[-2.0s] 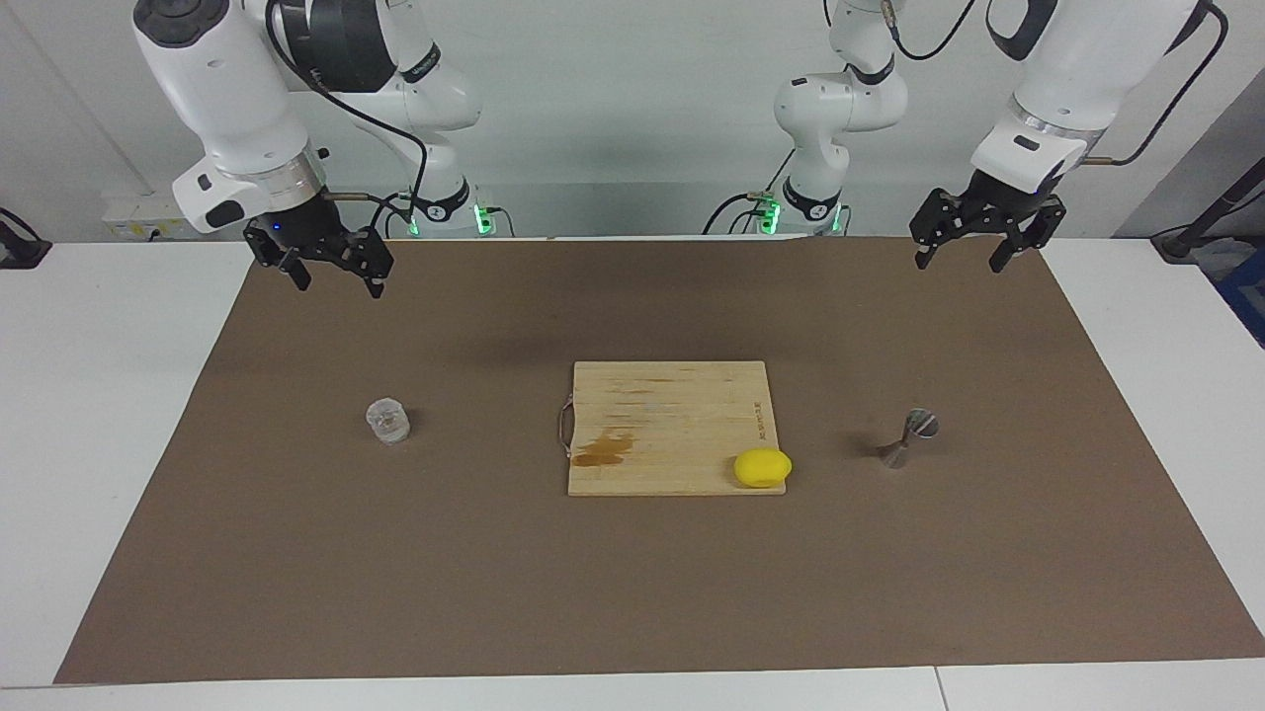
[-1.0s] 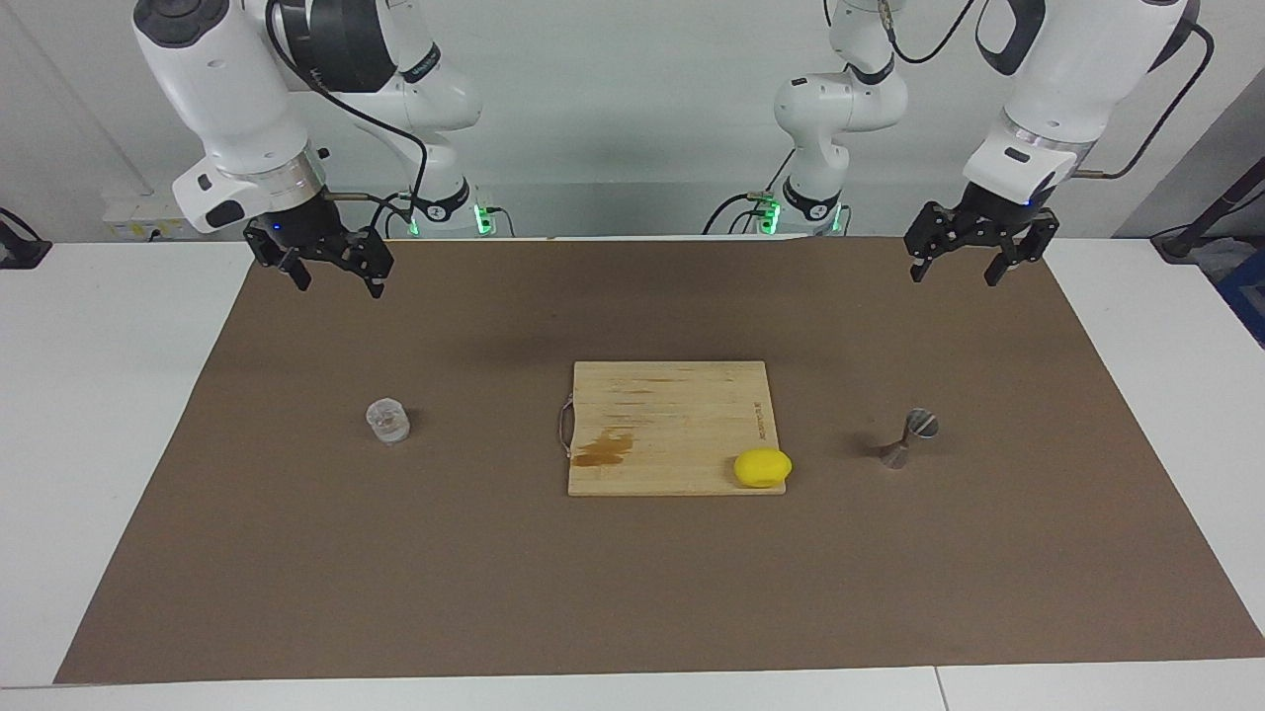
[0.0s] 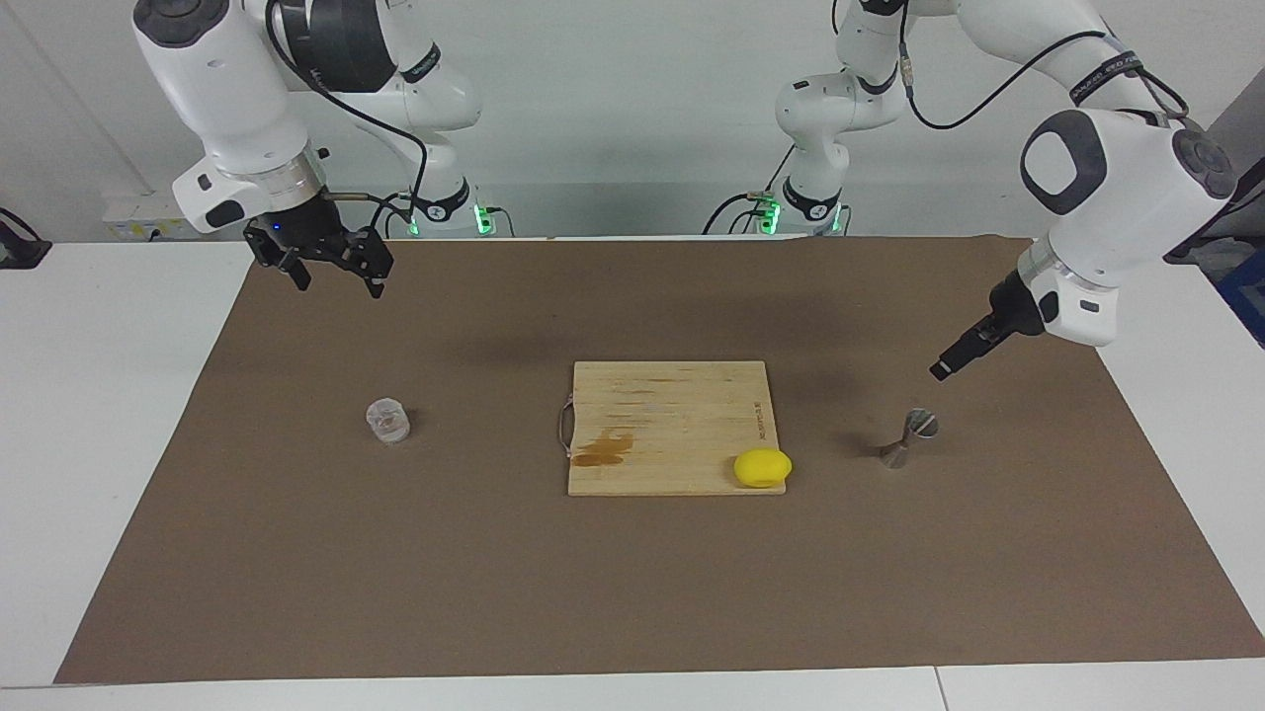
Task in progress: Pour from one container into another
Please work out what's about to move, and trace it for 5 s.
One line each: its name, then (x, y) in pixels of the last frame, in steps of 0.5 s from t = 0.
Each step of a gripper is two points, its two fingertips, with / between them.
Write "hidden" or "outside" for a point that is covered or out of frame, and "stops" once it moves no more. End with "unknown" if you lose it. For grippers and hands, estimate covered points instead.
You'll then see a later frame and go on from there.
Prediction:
metal jigger: (909, 438) (909, 438) (909, 438) (909, 438) (909, 438) (909, 438) (908, 438) (895, 435) (827, 416) (711, 405) (639, 413)
robot's left gripper: (947, 380)/(972, 351) (979, 416)/(952, 374) (962, 414)/(922, 370) (958, 425)/(914, 381) (956, 437)/(911, 393) (948, 443)/(904, 400) (934, 439)/(908, 413) (925, 432)/(902, 407) (859, 417)/(841, 388) (725, 407)/(710, 377) (651, 408)/(636, 380)

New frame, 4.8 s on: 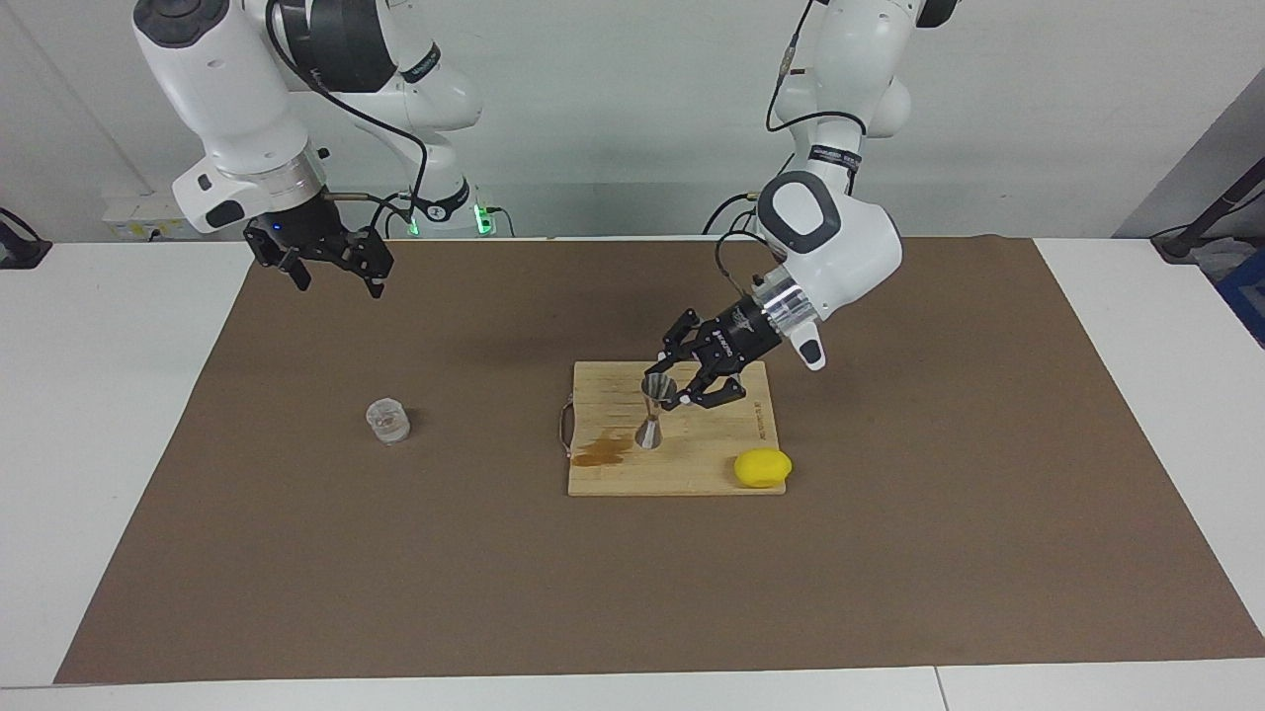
metal jigger: (652, 411) (623, 415) (621, 419) stops
robot's left gripper: (668, 408)/(653, 381) (634, 415)/(618, 389) (629, 419)/(613, 393) (624, 419)/(608, 394) (627, 422)/(605, 389) (627, 399)/(594, 351) (695, 397)/(671, 345) (835, 413)/(818, 363) (909, 419)/(907, 375) (939, 395)/(974, 369) (949, 333)/(1012, 329)
robot's right gripper: (308, 284)/(375, 292) (308, 284)/(375, 292) (308, 284)/(375, 292) (289, 283)/(355, 293) (281, 284)/(346, 295) (278, 308)/(334, 329) (303, 332)/(335, 369) (328, 365)/(331, 411) (365, 381)/(359, 427) (368, 391)/(361, 435) (380, 395)/(372, 440)

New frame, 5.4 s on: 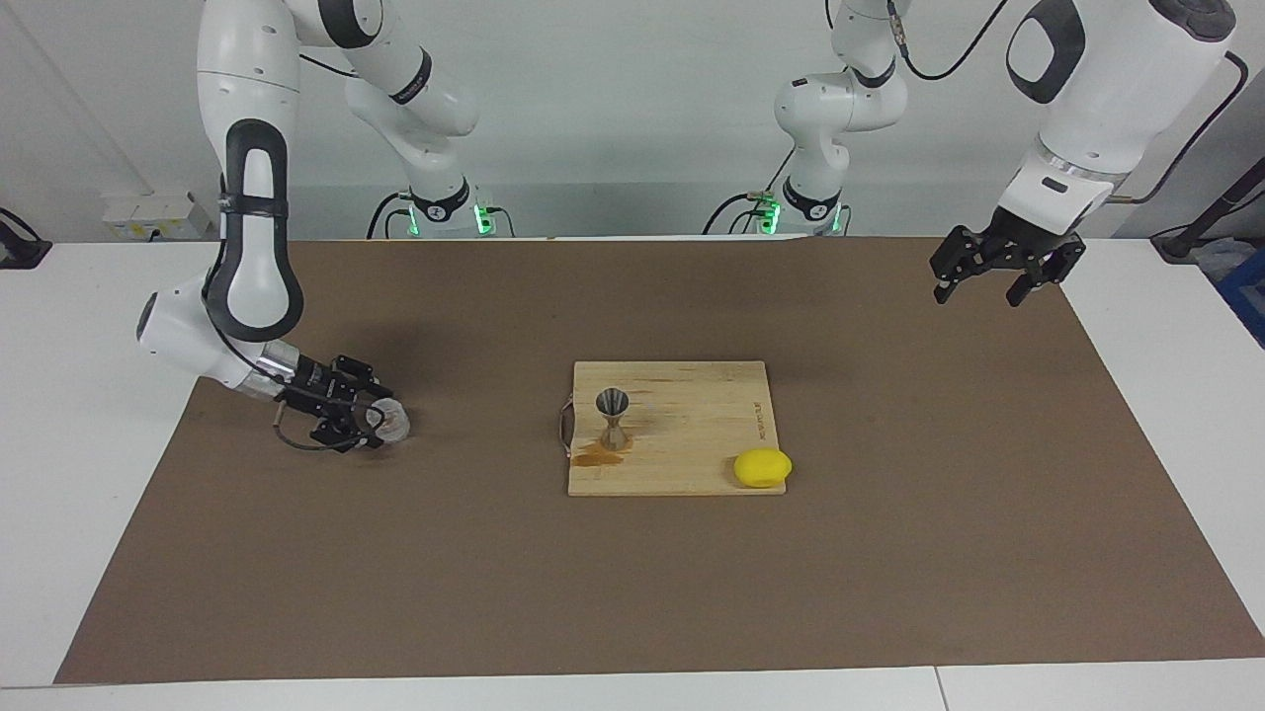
small clear glass: (387, 419) (387, 419) (387, 419) (387, 419) (387, 420) (392, 420) (415, 413) (466, 410) (519, 406) (566, 400) (575, 399)
robot's left gripper: (944, 292)/(1011, 294) (947, 252)/(1014, 254) (942, 248)/(1009, 250) (946, 236)/(1013, 238) stops
robot's right gripper: (389, 399)/(381, 444) (393, 402)/(383, 445) (395, 405)/(385, 447) (401, 409)/(389, 452) (401, 410)/(389, 451) (400, 421)/(394, 445) (427, 412)/(420, 438) (483, 407)/(478, 435) (545, 405)/(544, 433) (563, 402)/(566, 430) (574, 393)/(581, 420)

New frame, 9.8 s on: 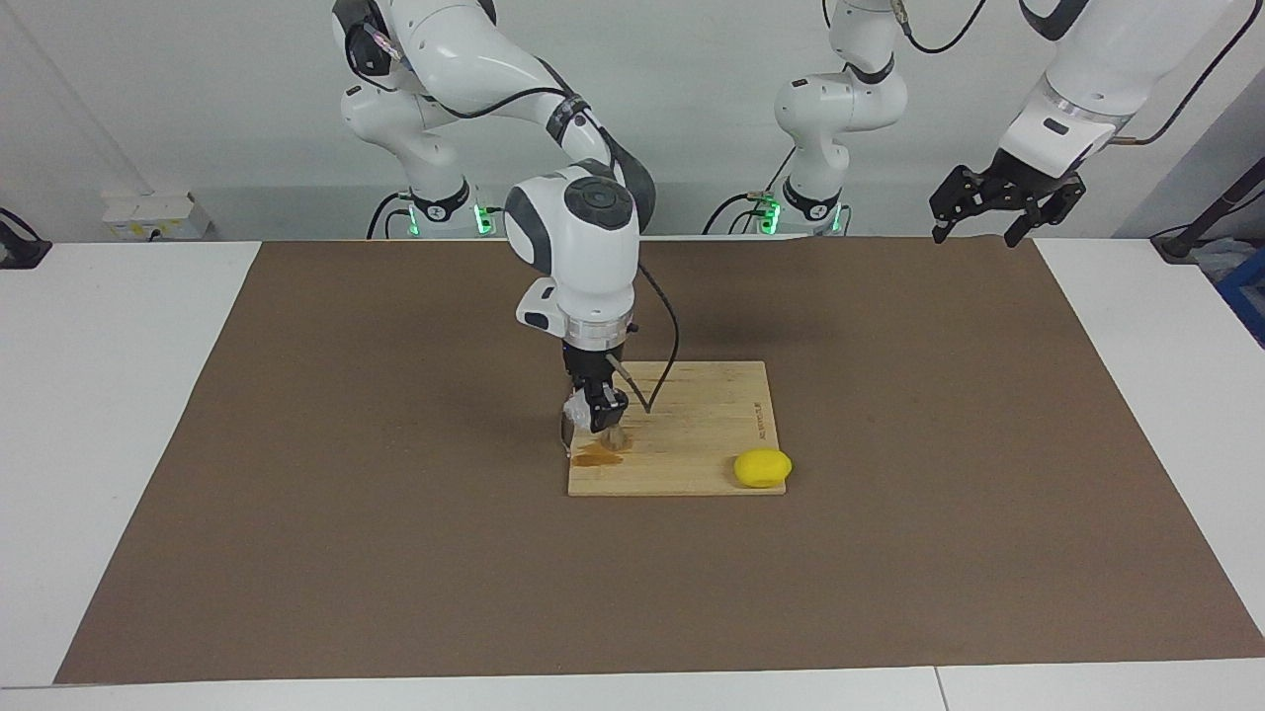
small clear glass: (583, 407) (570, 410) (553, 414) (473, 412) (420, 404) (406, 407) (399, 412) (377, 414) stops
robot's right gripper: (583, 405)/(596, 429) (572, 406)/(581, 432) (552, 412)/(555, 441) (484, 411)/(483, 440) (429, 398)/(427, 423) (418, 404)/(417, 427) (411, 407)/(409, 431) (391, 411)/(388, 434) (371, 405)/(368, 442) (329, 378)/(331, 418) (353, 359)/(387, 390)

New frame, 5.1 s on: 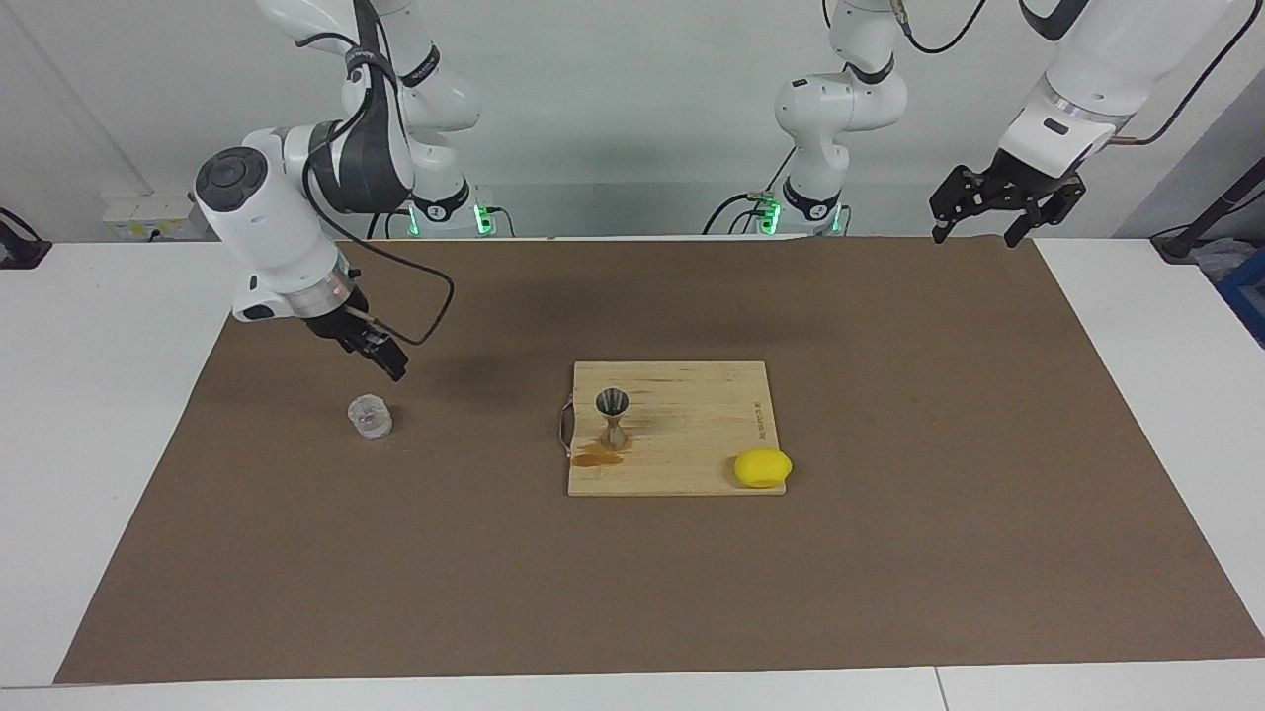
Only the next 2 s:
robot's right gripper: (354, 351)/(396, 378) (311, 307)/(369, 324) (287, 273)/(352, 289) (293, 274)/(359, 284) (295, 279)/(364, 285)

